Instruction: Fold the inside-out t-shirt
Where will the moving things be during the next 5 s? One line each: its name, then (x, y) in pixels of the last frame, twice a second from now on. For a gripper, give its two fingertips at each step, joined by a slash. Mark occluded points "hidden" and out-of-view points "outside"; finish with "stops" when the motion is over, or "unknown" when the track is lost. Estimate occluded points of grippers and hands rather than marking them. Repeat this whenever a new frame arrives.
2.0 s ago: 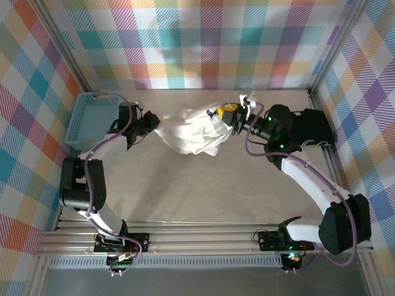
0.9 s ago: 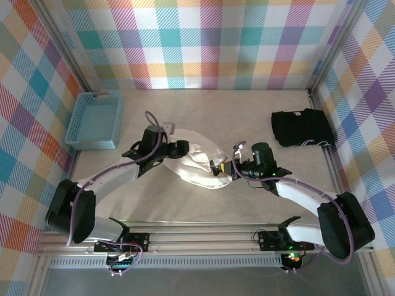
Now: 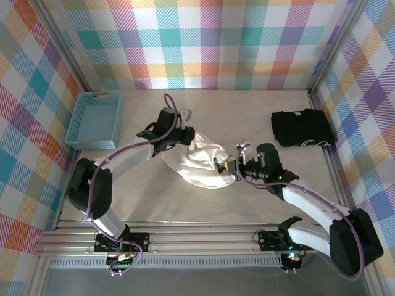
white t-shirt with dark print: (196, 160) (201, 154) (202, 156) (202, 157) (201, 158) (199, 160) (198, 166) (197, 169) (201, 166) stops
robot's left gripper: (193, 133)/(193, 133) (183, 109)/(183, 109) (186, 115)/(186, 115) (177, 115)/(177, 115) (161, 107)/(161, 107) (158, 149)/(158, 149) (149, 163)/(163, 159) (158, 163)/(173, 162) (173, 162)/(186, 164) (187, 164)/(198, 170) (191, 162)/(200, 167)
robot's right gripper: (226, 163)/(226, 163) (236, 158)/(239, 157) (214, 156)/(224, 147) (207, 140)/(207, 140) (222, 132)/(222, 132) (199, 186)/(199, 184) (195, 173)/(201, 166) (199, 168)/(202, 166) (210, 149)/(210, 149) (213, 152)/(213, 152) (212, 153)/(212, 153)

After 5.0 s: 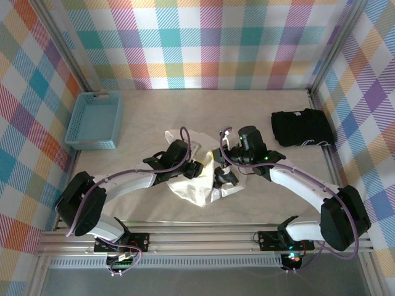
white t-shirt with dark print: (201, 167) (201, 167) (201, 166) (214, 153) (213, 153) (204, 163) stops
robot's left gripper: (191, 162)/(200, 166) (192, 163)/(200, 167) (192, 148)/(192, 148) (204, 131)/(204, 131) (184, 130)/(185, 130) (154, 145)/(154, 145) (158, 156)/(176, 156) (201, 176)/(215, 183) (209, 172)/(209, 172) (181, 149)/(181, 149) (183, 151)/(183, 151)
robot's right gripper: (212, 153)/(212, 153) (213, 151)/(213, 151) (214, 145)/(214, 145) (233, 105)/(233, 105) (197, 108)/(198, 107) (207, 150)/(213, 147) (218, 174)/(221, 173) (224, 167)/(224, 167) (226, 164)/(226, 164) (225, 158)/(225, 158) (221, 162)/(227, 158)

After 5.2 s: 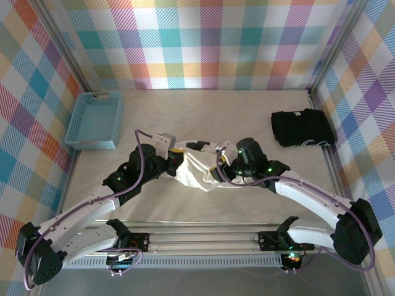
robot's left gripper: (183, 152)/(183, 152) (179, 150)/(179, 150) (159, 144)/(167, 144) (173, 159)/(187, 163) (186, 157)/(200, 162) (202, 157)/(202, 157) (204, 156)/(204, 156) (201, 156)/(201, 156) (200, 154)/(200, 154) (198, 154)/(199, 154) (195, 151)/(195, 151)
robot's right gripper: (211, 170)/(219, 161) (211, 166)/(213, 164) (204, 161)/(204, 161) (205, 155)/(205, 155) (206, 156)/(206, 156) (211, 158)/(211, 158) (221, 156)/(229, 152) (206, 183)/(210, 174) (204, 173)/(210, 164) (210, 165)/(210, 165) (217, 163)/(217, 163)

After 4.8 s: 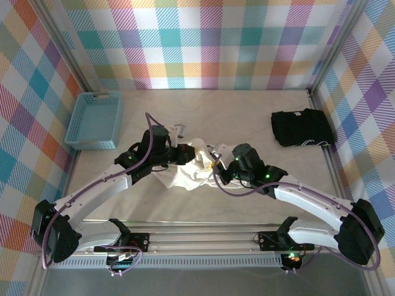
robot's left gripper: (195, 151)/(195, 151) (192, 151)/(192, 151) (183, 157)/(190, 158) (177, 160)/(189, 165) (189, 160)/(199, 168) (195, 158)/(202, 162) (201, 158)/(201, 158) (201, 154)/(201, 154) (202, 151)/(202, 151) (200, 149)/(200, 149) (178, 147)/(191, 150)
robot's right gripper: (213, 164)/(213, 164) (216, 163)/(216, 163) (212, 164)/(212, 164) (211, 156)/(211, 156) (211, 155)/(211, 155) (211, 155)/(211, 155) (213, 156)/(213, 156) (216, 151)/(217, 150) (214, 160)/(222, 154) (204, 164)/(206, 162) (207, 155)/(207, 155)

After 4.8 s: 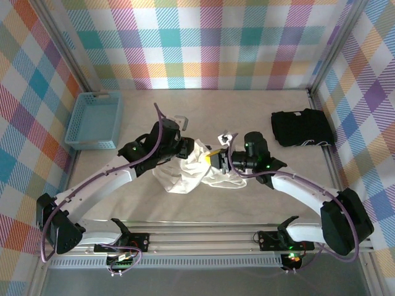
robot's left gripper: (185, 141)/(191, 142) (185, 154)/(194, 157) (193, 155)/(199, 157) (196, 149)/(201, 150) (199, 149)/(200, 149) (191, 145)/(192, 145) (193, 150)/(193, 150) (193, 149)/(193, 149) (193, 149)/(193, 149) (192, 150)/(193, 150) (185, 147)/(185, 147)
robot's right gripper: (206, 158)/(206, 158) (208, 153)/(208, 153) (208, 153)/(208, 153) (209, 154)/(209, 154) (213, 154)/(213, 154) (217, 152)/(217, 152) (219, 155)/(225, 151) (202, 167)/(203, 163) (196, 162)/(198, 158) (196, 160)/(196, 160) (199, 162)/(199, 162)

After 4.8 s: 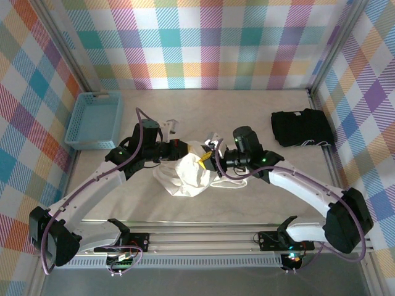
robot's left gripper: (188, 148)/(189, 148) (188, 149)/(188, 149) (187, 147)/(187, 147) (185, 148)/(185, 149) (181, 151)/(181, 151) (175, 157)/(175, 157) (174, 155)/(174, 155) (171, 151)/(171, 151) (176, 152)/(176, 152) (180, 161)/(180, 161) (180, 161)/(180, 161)
robot's right gripper: (199, 162)/(199, 162) (196, 165)/(196, 165) (190, 180)/(190, 176) (205, 160)/(209, 156) (187, 176)/(188, 174) (185, 176)/(187, 172) (190, 166)/(196, 161) (201, 158)/(201, 158) (202, 162)/(203, 161) (212, 166)/(218, 161) (202, 172)/(207, 165)

